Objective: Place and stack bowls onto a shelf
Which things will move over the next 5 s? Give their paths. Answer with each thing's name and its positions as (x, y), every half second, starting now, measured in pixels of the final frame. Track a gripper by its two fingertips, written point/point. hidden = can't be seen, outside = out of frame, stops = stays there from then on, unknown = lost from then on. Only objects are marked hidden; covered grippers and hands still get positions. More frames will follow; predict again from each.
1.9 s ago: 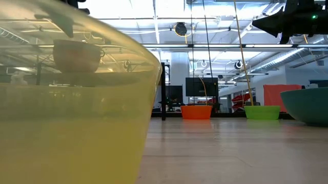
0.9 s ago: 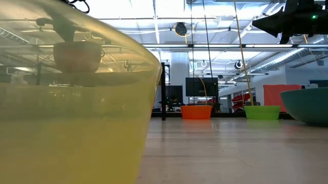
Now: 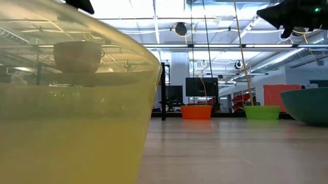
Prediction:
robot's left gripper: (93, 14)/(93, 14) outside outside (151, 21)/(151, 21) (153, 25)/(153, 25) stops
robot's right gripper: (257, 11)/(257, 11) (261, 3)/(261, 3) (259, 3)/(259, 3) (255, 29)/(255, 29) (271, 46)/(271, 48) (295, 62)/(296, 67) (306, 66)/(306, 72) (302, 84)/(302, 89) (274, 60)/(274, 68) (274, 56)/(274, 61) (299, 66)/(299, 67)

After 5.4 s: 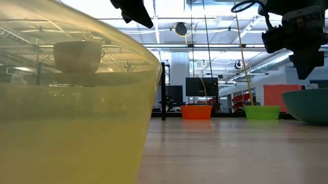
teal bowl: (317, 106) (316, 106) (315, 106) (280, 106) (255, 101) (245, 96) (231, 58) (233, 60) (233, 53) (232, 40) (233, 37)
robot's left gripper: (151, 27)/(151, 26) (151, 27)/(151, 26) (151, 27)/(151, 27) (150, 27)/(150, 27) (151, 27)/(151, 26) (161, 26)/(161, 25) (164, 24)/(164, 24) (169, 19)/(169, 19) (175, 12)/(175, 10) outside (195, 6)/(193, 7)
robot's right gripper: (302, 70)/(303, 74) (298, 77)/(299, 80) (300, 88)/(301, 91) (280, 94)/(280, 94) (279, 77)/(279, 77) (278, 68)/(278, 68) (262, 33)/(262, 33) (262, 33)/(262, 33) (260, 31)/(260, 31) (258, 11)/(258, 11) (270, 16)/(270, 16)

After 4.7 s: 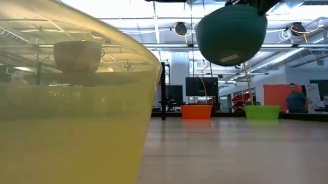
teal bowl: (232, 35) (234, 39) (237, 40) (235, 39) (234, 38) (233, 35) (233, 34) (232, 33) (224, 31) (202, 26) (174, 8)
robot's left gripper: outside (198, 13)/(196, 13) (198, 11)/(198, 11) (200, 21)/(198, 22) (202, 24)/(200, 25) (200, 24)/(198, 26) (205, 39)/(202, 41) (210, 39)/(209, 39) (212, 30)/(212, 30) (193, 32)/(193, 32) (172, 6)/(172, 6)
robot's right gripper: (265, 12)/(265, 12) (272, 13)/(272, 13) (274, 14)/(274, 14) (272, 13)/(272, 13) (268, 11)/(268, 11) (267, 3)/(267, 3) (261, 1)/(261, 1) outside outside/(222, 0) outside outside

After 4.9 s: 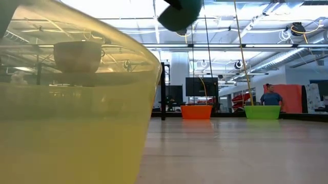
teal bowl: (181, 9) (148, 6) (115, 3) (86, 4) (75, 19) (73, 36) (75, 42) stops
robot's left gripper: (180, 8)/(180, 8) (143, 3)/(144, 3) outside outside (79, 14)/(79, 14) (84, 31)/(84, 31) (89, 42)/(90, 42) (94, 34)/(95, 33) (88, 36)/(89, 36) stops

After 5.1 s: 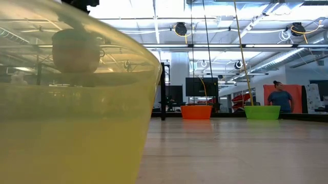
robot's left gripper: (87, 37)/(88, 37) (85, 38)/(86, 38) (85, 38)/(86, 38) (85, 38)/(87, 37) (88, 30)/(89, 29) (94, 10)/(95, 8) outside outside stops
robot's right gripper: outside outside outside outside outside outside (305, 2)/(294, 11) outside outside outside outside

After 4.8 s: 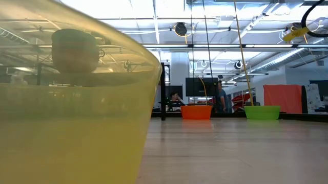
purple bowl: hidden hidden hidden hidden (225, 4) (180, 10) (160, 12) (149, 24) (144, 49) (144, 58) (144, 59)
robot's right gripper: outside outside outside (319, 43)/(319, 43) (208, 12)/(208, 12) (179, 21)/(179, 21) (161, 18)/(161, 18) (150, 27)/(150, 27) (148, 52)/(148, 52) (149, 60)/(149, 60) (150, 62)/(150, 63)

